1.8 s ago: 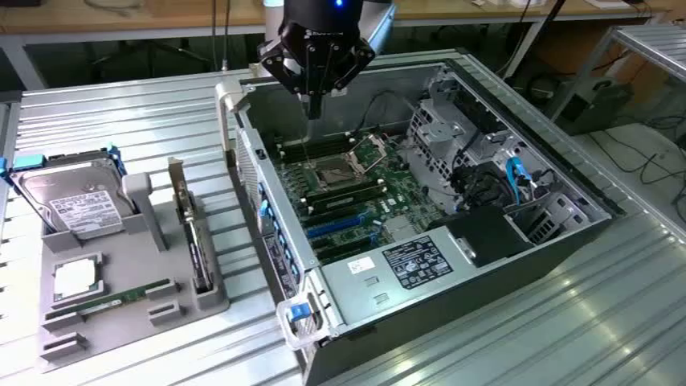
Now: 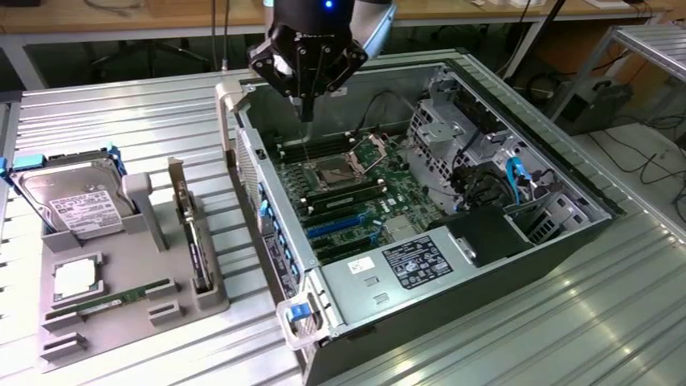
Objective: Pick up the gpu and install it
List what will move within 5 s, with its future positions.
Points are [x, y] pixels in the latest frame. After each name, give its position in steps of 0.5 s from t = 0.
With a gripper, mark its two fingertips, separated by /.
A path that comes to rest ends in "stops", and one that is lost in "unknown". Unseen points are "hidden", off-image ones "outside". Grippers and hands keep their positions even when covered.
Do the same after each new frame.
gripper: [305, 118]/[305, 118] [292, 126]/[291, 126] [281, 132]/[281, 132] [270, 138]/[270, 138] [256, 145]/[255, 145] [236, 153]/[236, 153] [215, 163]/[214, 163] [193, 173]/[192, 173] [182, 179]/[181, 179] stops

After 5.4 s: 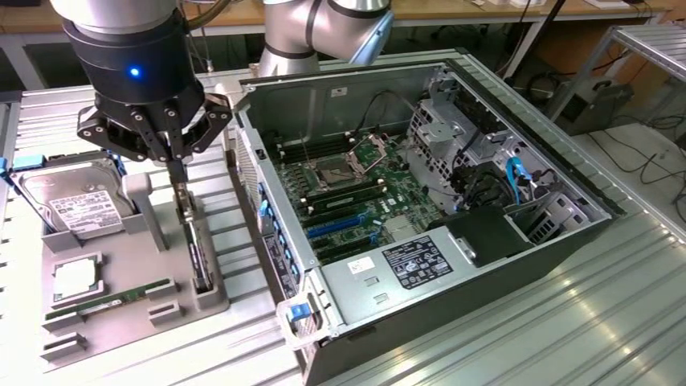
gripper: [182, 179]/[181, 179] [195, 204]/[171, 209] [201, 225]/[179, 230] [202, 229]/[180, 234] [203, 234]/[181, 238] [204, 238]/[183, 242] stops

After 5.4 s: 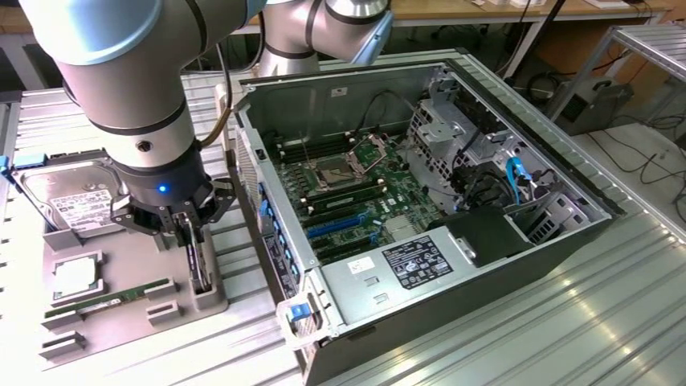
graphics card: [192, 242] [192, 242] [191, 240] [189, 234] [185, 224] [183, 213] [183, 203] [184, 190] [190, 172] [201, 152] [219, 135]
gripper: [200, 239]/[187, 242] [200, 239]/[187, 242] [200, 237]/[186, 240] [197, 228]/[183, 231] [193, 216]/[179, 219] [191, 204]/[176, 208] [190, 191]/[175, 195] [192, 176]/[175, 180] [199, 156]/[181, 159] [209, 137]/[191, 140] [227, 118]/[209, 121]

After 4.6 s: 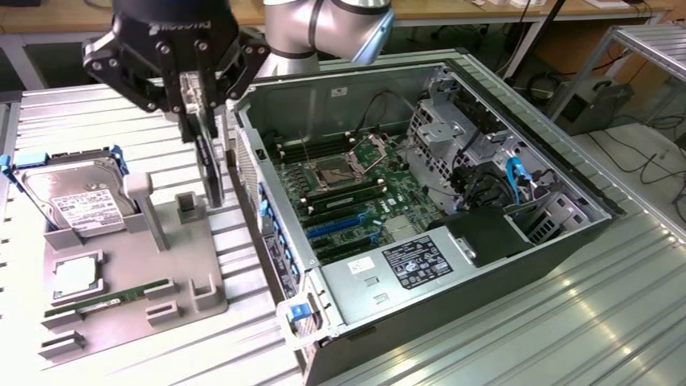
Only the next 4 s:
graphics card: [204, 148] [223, 132] [246, 124] [270, 118] [290, 119] [310, 119] [330, 120] [349, 121] [367, 123]
gripper: [212, 133]/[194, 136] [231, 115]/[213, 118] [253, 106]/[236, 108] [275, 102]/[259, 105] [301, 99]/[286, 101] [320, 100]/[306, 102] [339, 102]/[326, 104] [356, 103]/[343, 105] [373, 107]/[361, 109]

